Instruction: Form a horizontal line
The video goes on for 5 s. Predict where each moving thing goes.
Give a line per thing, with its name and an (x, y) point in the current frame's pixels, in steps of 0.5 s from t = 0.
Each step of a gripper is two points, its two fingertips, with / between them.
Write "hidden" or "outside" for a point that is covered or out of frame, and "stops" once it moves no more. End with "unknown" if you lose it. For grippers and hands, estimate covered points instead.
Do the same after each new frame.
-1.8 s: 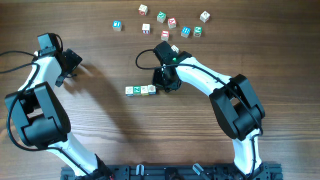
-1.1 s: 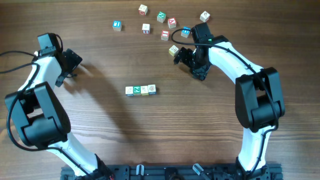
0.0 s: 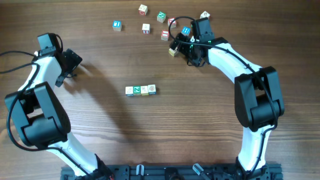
robot's right gripper: (171, 46)/(187, 57) outside (177, 10)/(189, 8) (164, 19)/(179, 15) (164, 20)/(179, 16) (164, 21)/(179, 17) (164, 21)/(180, 17) (164, 21)/(180, 17) (162, 20)/(181, 16) (162, 19)/(179, 14) (167, 20)/(172, 18)

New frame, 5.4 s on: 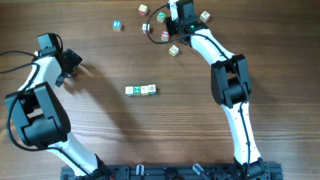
green J letter block: hidden (198, 36) hidden hidden hidden (197, 33) hidden (194, 51) (179, 74) (166, 86) (164, 86)
robot's right gripper: (166, 22)/(174, 18) (170, 4)/outside (181, 42)/(200, 41) (179, 42)/(201, 44) (183, 45)/(205, 49) (192, 22)/(205, 25) (196, 29)/(205, 30) (202, 27)/(208, 28) (174, 76)/(180, 77) (162, 83)/(168, 83) (161, 81)/(167, 81)

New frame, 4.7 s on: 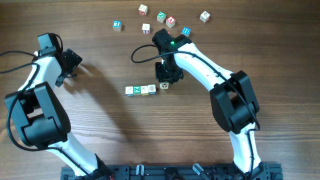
green J letter block: (164, 84) (164, 86) (164, 89) (164, 89) (164, 89) (160, 90) (158, 90) hidden hidden (158, 89) (158, 89)
robot's right gripper: (161, 82)/(167, 82) (160, 81)/(167, 81) (168, 78)/(169, 78) (170, 84)/(170, 84) (170, 85)/(170, 85) (168, 90)/(168, 90) (169, 97)/(169, 97) (160, 99)/(160, 99) (157, 97)/(157, 97) (198, 72)/(209, 74) (195, 28)/(215, 34)

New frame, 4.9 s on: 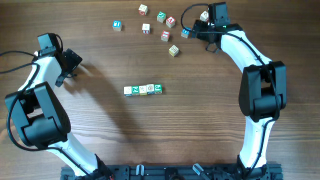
robot's left gripper: (61, 79)/(76, 62) (61, 79)/(76, 62) (35, 56)/(53, 35) (49, 94)/(68, 73) stops
robot's right gripper: (195, 30)/(215, 35) (195, 27)/(215, 33) (195, 27)/(215, 33) (195, 27)/(215, 33) (195, 27)/(215, 33) outside (216, 66)/(240, 72) (217, 92)/(240, 97) (225, 89)/(248, 90) (233, 88)/(256, 88) (230, 90)/(252, 91)

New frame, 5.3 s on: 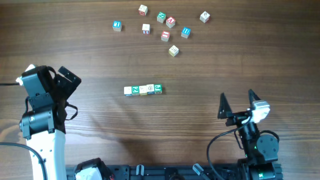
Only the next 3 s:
robot's left gripper: (51, 95)/(69, 74) (51, 95)/(69, 74) (53, 99)/(72, 78) (54, 103)/(72, 84) (45, 100)/(65, 87) (72, 102)/(90, 91) (72, 102)/(90, 91)

